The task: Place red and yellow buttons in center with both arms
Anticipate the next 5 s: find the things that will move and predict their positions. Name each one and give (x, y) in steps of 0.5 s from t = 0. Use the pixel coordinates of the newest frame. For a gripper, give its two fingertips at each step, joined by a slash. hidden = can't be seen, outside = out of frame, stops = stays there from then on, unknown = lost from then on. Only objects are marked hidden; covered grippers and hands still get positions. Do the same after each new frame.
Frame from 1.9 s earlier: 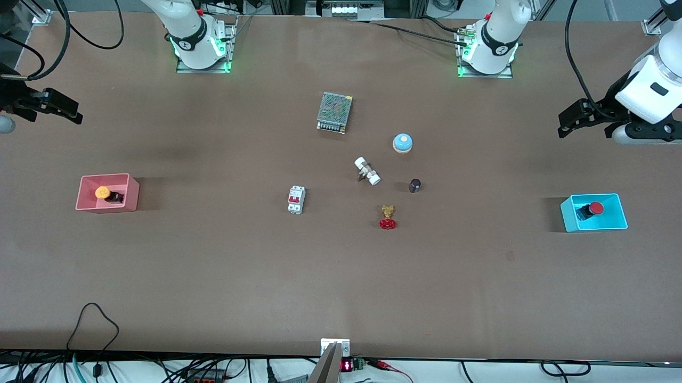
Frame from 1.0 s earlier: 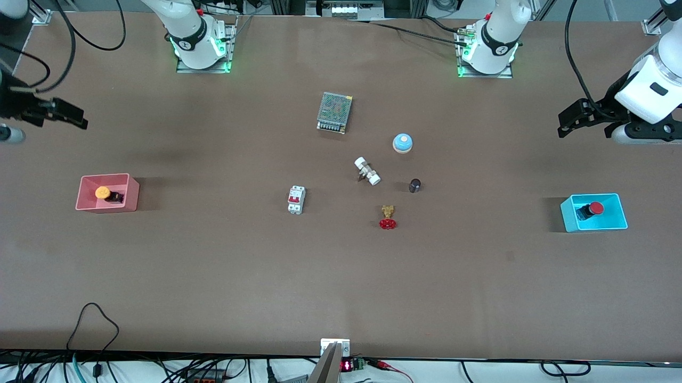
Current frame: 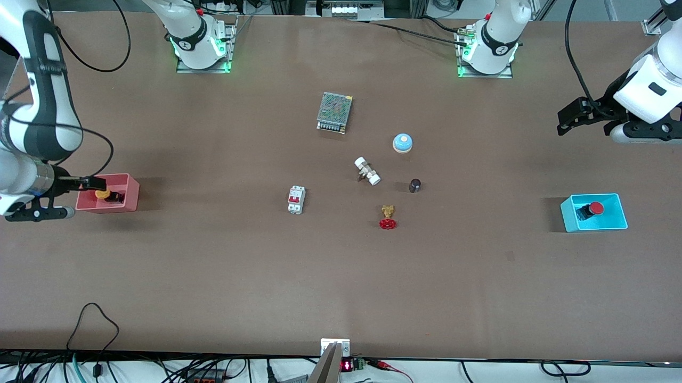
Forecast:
yellow push button: (109, 195) (109, 195) (109, 195) (109, 195) (109, 195) (107, 194) (93, 190) (85, 187) (144, 186) (206, 189) (230, 196)
robot's left gripper: (560, 131)/(603, 132) (560, 131)/(603, 132) (560, 131)/(603, 132) (581, 151)/(620, 146) (609, 177)/(647, 171) (598, 214)/(632, 213) (586, 214)/(616, 215) (577, 218)/(602, 220) (578, 214)/(588, 215) (586, 215)/(597, 216) (603, 211)/(616, 212)
robot's right gripper: (69, 190)/(103, 188) (84, 200)/(114, 196) (89, 199)/(118, 195) (91, 197)/(119, 193) (97, 196)/(116, 193) (101, 195)/(113, 194) (101, 194)/(112, 193) (69, 190)/(83, 187) (134, 189)/(148, 186) (200, 192)/(213, 190) (222, 200)/(234, 198)

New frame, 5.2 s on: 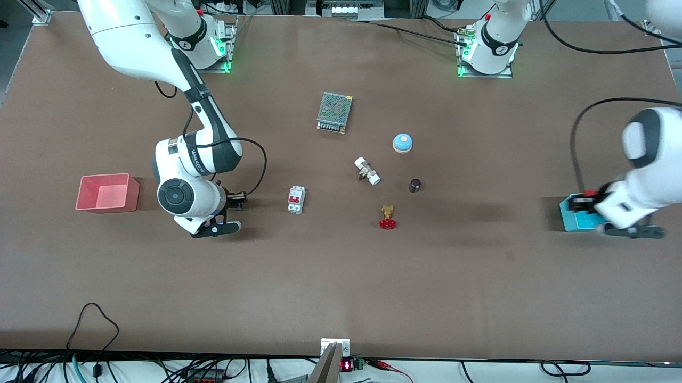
red push button: (583, 200) hidden hidden hidden (449, 190) stops
robot's left gripper: (573, 210)/(586, 211) (480, 204)/(493, 205) (452, 203)/(463, 204) (443, 200)/(453, 200) (437, 200)/(456, 200) (454, 200)/(485, 199) (493, 181)/(531, 181) (545, 159)/(587, 161) (569, 150)/(614, 154) (567, 136)/(610, 139) (566, 134)/(609, 138)
robot's right gripper: (224, 202)/(236, 200) (229, 201)/(240, 200) (222, 202)/(246, 200) (207, 205)/(239, 202) (152, 172)/(189, 171) (88, 160)/(131, 161) (28, 155)/(69, 158) (34, 135)/(75, 138) (36, 127)/(78, 130) (35, 122)/(77, 125) (33, 118)/(76, 121)

